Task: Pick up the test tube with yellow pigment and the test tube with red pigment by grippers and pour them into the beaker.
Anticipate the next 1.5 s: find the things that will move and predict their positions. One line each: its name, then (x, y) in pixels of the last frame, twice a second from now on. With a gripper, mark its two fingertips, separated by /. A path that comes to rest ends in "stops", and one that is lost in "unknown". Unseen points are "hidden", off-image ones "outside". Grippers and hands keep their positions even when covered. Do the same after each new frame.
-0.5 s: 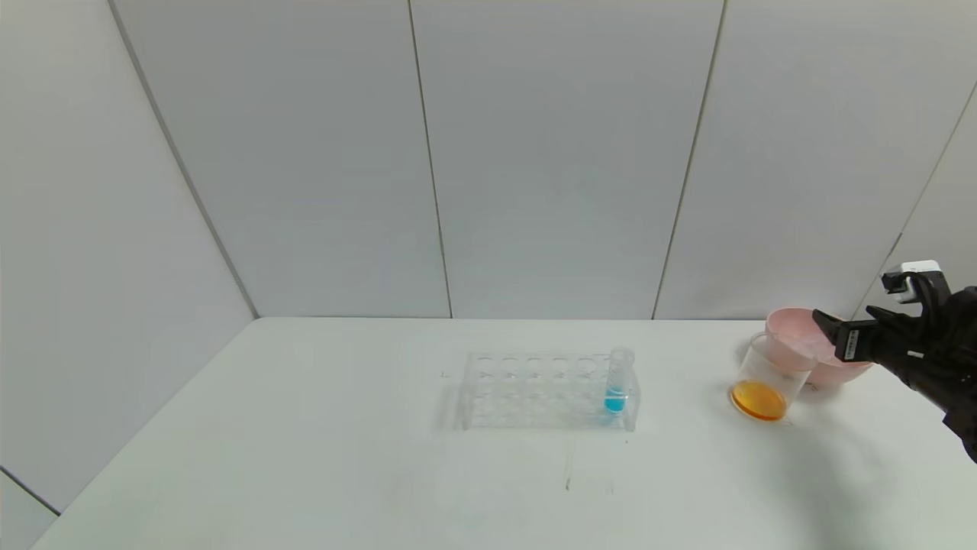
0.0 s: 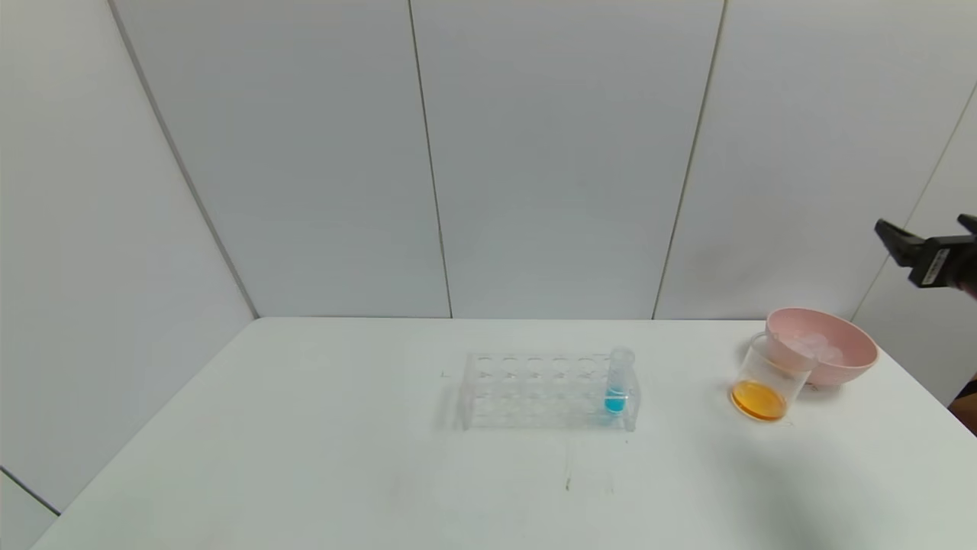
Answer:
robot's right gripper: (877, 235)/(953, 232) outside outside outside

